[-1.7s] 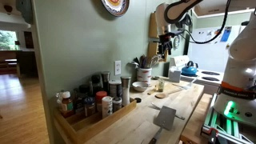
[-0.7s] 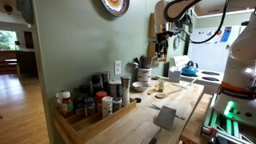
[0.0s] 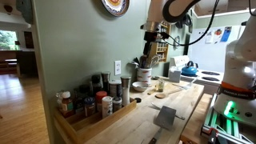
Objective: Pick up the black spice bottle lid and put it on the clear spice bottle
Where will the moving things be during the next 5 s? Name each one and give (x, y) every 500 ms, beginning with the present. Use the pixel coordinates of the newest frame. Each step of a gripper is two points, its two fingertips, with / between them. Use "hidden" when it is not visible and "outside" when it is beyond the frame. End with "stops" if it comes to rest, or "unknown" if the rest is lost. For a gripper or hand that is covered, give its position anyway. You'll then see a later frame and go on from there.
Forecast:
gripper: (146, 58)/(145, 61) (145, 68)/(147, 72) (145, 76)/(149, 81) (145, 75)/(148, 81) (142, 83)/(146, 88) (139, 89)/(144, 95) (136, 91)/(141, 98) (137, 94)/(140, 100) (136, 96)/(139, 102) (136, 97)/(138, 103) (136, 98)/(138, 102)

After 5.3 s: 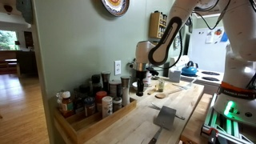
black spice bottle lid: (140, 94) (150, 85) (160, 76) (163, 74) (163, 73) (164, 75) (163, 78) (163, 79) stops
gripper: (139, 93)/(140, 96) (150, 84)/(151, 86) (160, 76)/(160, 78) (163, 73)/(163, 75) (163, 72)/(162, 74) (163, 74)/(162, 76) (164, 77)/(163, 80) (163, 78)/(161, 80) stops

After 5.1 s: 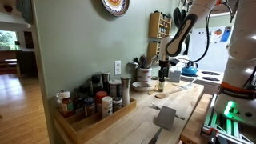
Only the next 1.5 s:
gripper: (162, 79)/(161, 81) (163, 78)/(160, 81) (163, 75)/(160, 78) (170, 69)/(166, 70)

